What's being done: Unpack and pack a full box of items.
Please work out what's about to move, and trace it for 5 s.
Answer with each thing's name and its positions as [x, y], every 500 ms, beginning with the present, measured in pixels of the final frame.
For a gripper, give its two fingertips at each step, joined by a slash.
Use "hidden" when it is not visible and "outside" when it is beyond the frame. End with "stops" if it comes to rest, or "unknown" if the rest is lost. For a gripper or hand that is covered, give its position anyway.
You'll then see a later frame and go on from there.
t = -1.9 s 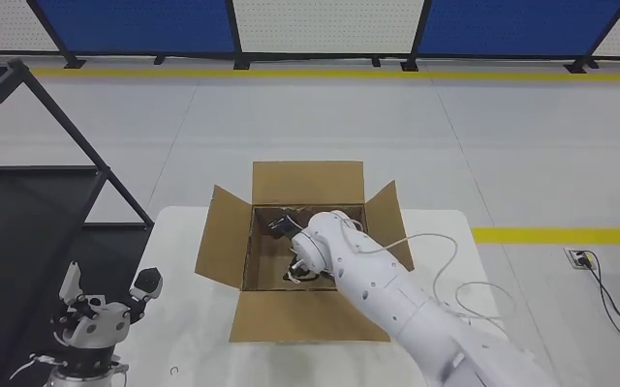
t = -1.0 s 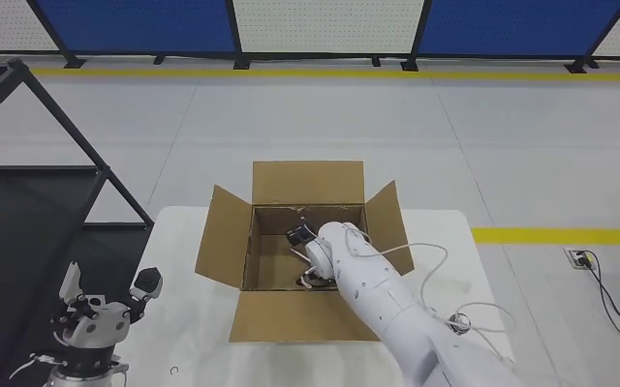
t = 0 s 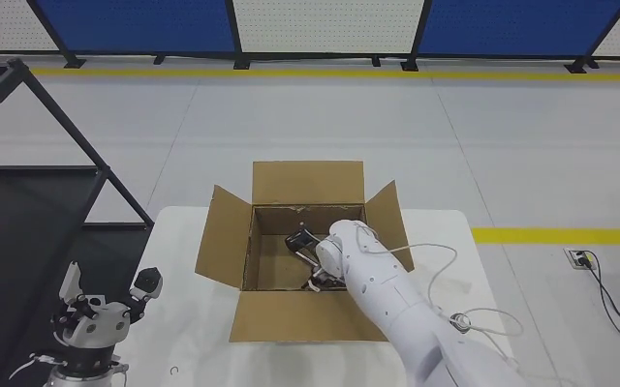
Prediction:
robot's right gripper: [308, 286]/[329, 269] [301, 284]/[322, 265] [289, 283]/[316, 257] [282, 285]/[318, 249] [284, 294]/[314, 252] [281, 300]/[312, 256] [302, 281]/[334, 240] [316, 281]/[348, 244] [312, 288]/[342, 249] [312, 283]/[334, 258] [313, 285]/[326, 269]

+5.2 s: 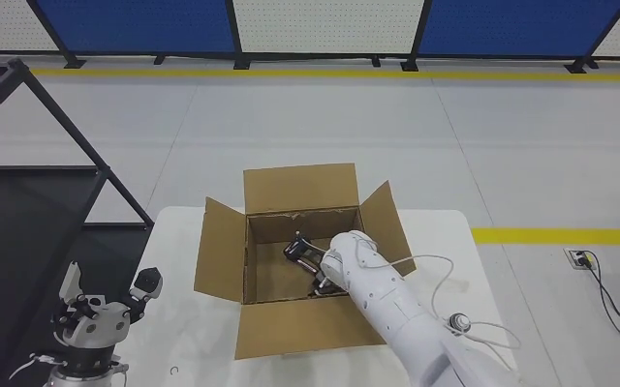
metal rod with black band: [322, 274] [318, 266] [310, 254] [299, 241] [307, 241] [310, 241] [380, 270] [417, 294] [454, 318] [456, 352] [453, 376]
robot's right gripper: [315, 282]/[323, 273] [316, 270]/[317, 268] [305, 251]/[306, 250] [292, 242]/[292, 240] [299, 241]/[300, 239] [300, 241]/[301, 239] [375, 277]/[375, 273] [453, 329]/[454, 326] [463, 335]/[464, 331] [442, 355]/[443, 352] [454, 380]/[454, 377]

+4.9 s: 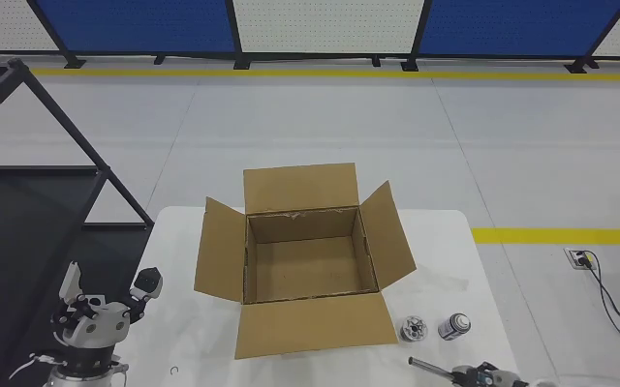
metal rod with black band: [454, 377] [446, 372] [440, 367] [440, 367] [440, 367] [440, 367] [440, 367] [435, 363] [427, 356] [419, 349] [412, 342]
robot's right gripper: [453, 381]/[454, 378] [447, 379]/[447, 376] [442, 385]/[443, 361] outside/[449, 336] outside/[455, 341] outside/[453, 343] outside/[443, 334] [435, 382]/[438, 350] [440, 380]/[442, 352] [441, 370]/[442, 361] [445, 366]/[445, 361]

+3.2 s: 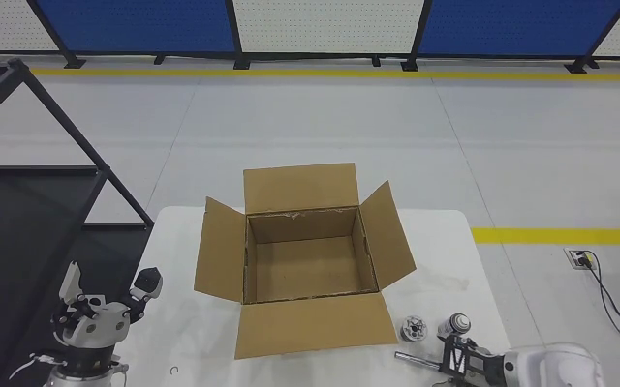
metal rod with black band: [440, 367] [432, 360] [424, 353] [416, 346] [408, 339] [401, 332] [393, 325] [385, 318] [377, 311] [364, 302] [349, 291]
robot's right gripper: outside/[442, 335] [437, 382]/[440, 351] [440, 379]/[442, 355] [440, 366]/[441, 360] [452, 367]/[453, 362] [452, 360]/[454, 354] [452, 358]/[453, 352] [454, 342]/[456, 337] [400, 323]/[402, 317] [377, 314]/[379, 308] [350, 296]/[352, 291]

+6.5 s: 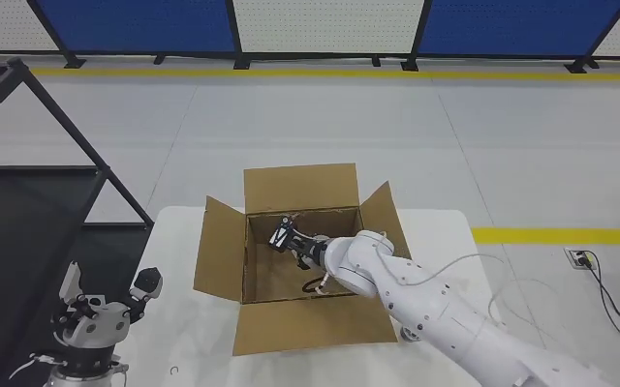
metal rod with black band: [306, 254] [307, 260] [308, 266] [309, 269] stops
robot's right gripper: [294, 250]/[295, 246] [294, 252]/[296, 249] [301, 262]/[303, 259] [302, 268]/[304, 265] [298, 270]/[310, 253] [292, 257]/[300, 244] [305, 271]/[305, 271] [375, 307]/[381, 297] [415, 357]/[454, 297] [400, 366]/[435, 303] [388, 350]/[423, 299]

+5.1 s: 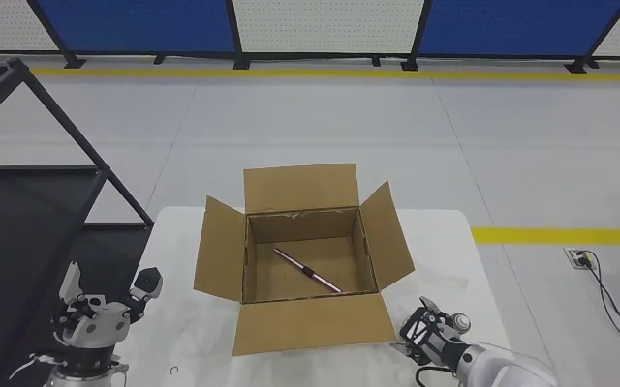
round metal part: [414, 329] [414, 329] [414, 329] [422, 319] [431, 309] [417, 308] [367, 305] [314, 284] [287, 257] [287, 243] [296, 240]
robot's right gripper: [389, 349]/[424, 298] [393, 350]/[428, 302] [394, 347]/[423, 308] [404, 327]/[418, 310] [420, 313]/[440, 294] [407, 314]/[428, 293] [355, 328]/[373, 299] [282, 276]/[297, 252] [273, 267]/[290, 245] [279, 241]/[295, 224] [288, 240]/[302, 226]

